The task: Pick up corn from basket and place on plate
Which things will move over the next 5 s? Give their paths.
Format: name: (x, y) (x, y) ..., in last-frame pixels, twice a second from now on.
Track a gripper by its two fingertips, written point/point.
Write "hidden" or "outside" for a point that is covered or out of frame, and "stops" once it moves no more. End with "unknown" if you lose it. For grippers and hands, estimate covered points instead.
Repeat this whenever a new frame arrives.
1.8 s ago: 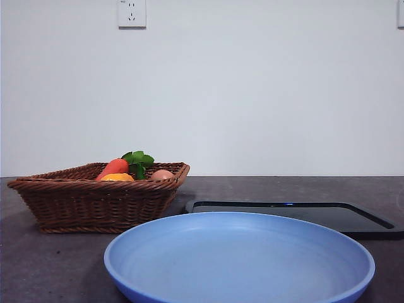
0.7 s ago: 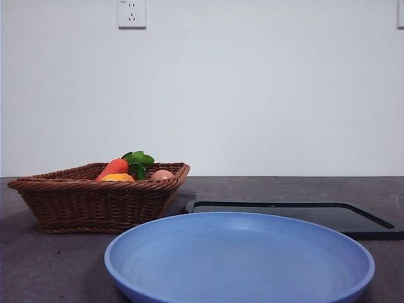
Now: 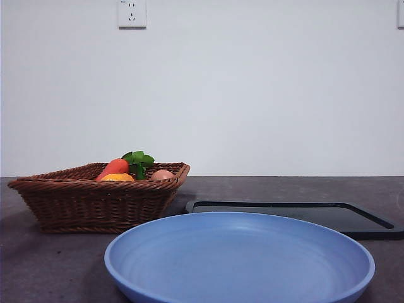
blue plate: (239, 264) (239, 264) (236, 264) (252, 230) (285, 111) (316, 40) (326, 39) (274, 109) (244, 146) (248, 137) (268, 156)
orange-yellow corn cob: (117, 188) (117, 188) (117, 188) hidden (117, 188) (117, 188) (115, 185) (147, 98) (197, 78) (253, 123) (284, 146)
left gripper: outside outside outside (0, 54)/(27, 40) (54, 105)/(93, 95) (88, 175)/(131, 172) (102, 191)/(126, 191) (129, 108)/(164, 102) (175, 90)/(217, 84) (218, 127)/(268, 120) (221, 85)/(273, 65)
right gripper: outside (311, 199)/(349, 221) (312, 228)/(330, 238) (328, 201)/(334, 205) (373, 93)/(378, 98) outside outside outside (313, 144)/(317, 148) (314, 136)/(318, 140) (332, 155)/(336, 159)

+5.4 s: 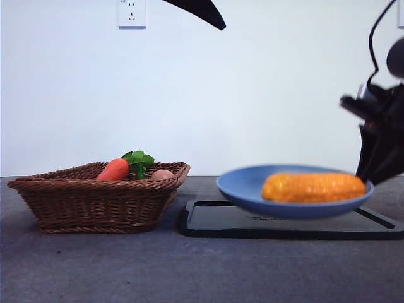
blue plate: (295, 192) (291, 207) stops
orange-yellow corn cob: (313, 189) (308, 199) stops
left gripper: (223, 29)/(268, 0) (216, 29)/(257, 0) (213, 30)/(251, 2) (213, 30)/(248, 4) (232, 17)/(268, 0) (246, 1)/(282, 0) outside outside outside outside outside
right gripper: (356, 187)/(360, 192) (344, 200)/(362, 214) outside outside outside outside outside outside outside outside outside

